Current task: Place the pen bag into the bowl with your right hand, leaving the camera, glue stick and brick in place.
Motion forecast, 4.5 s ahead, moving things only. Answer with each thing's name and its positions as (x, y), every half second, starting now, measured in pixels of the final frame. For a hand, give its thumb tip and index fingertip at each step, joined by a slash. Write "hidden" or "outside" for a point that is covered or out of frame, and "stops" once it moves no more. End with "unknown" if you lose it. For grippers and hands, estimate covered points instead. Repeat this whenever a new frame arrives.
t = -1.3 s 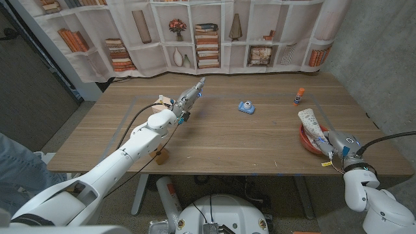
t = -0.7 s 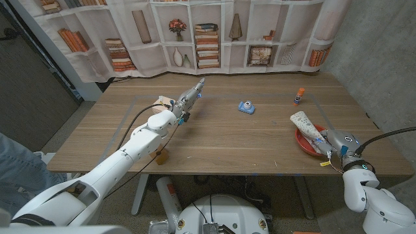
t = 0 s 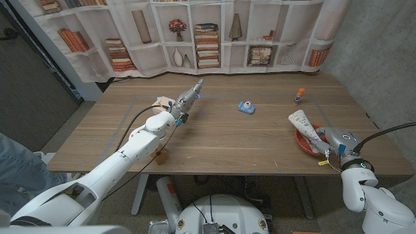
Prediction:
right robot hand: (311, 140)/(316, 131) (310, 140)/(316, 129) (309, 140)/(316, 128) (308, 138)/(317, 125) (308, 136)/(317, 121) (305, 132)/(314, 116) (301, 128)/(311, 111) (297, 123)/(306, 107) (294, 119)/(301, 102) (292, 116)/(297, 99)

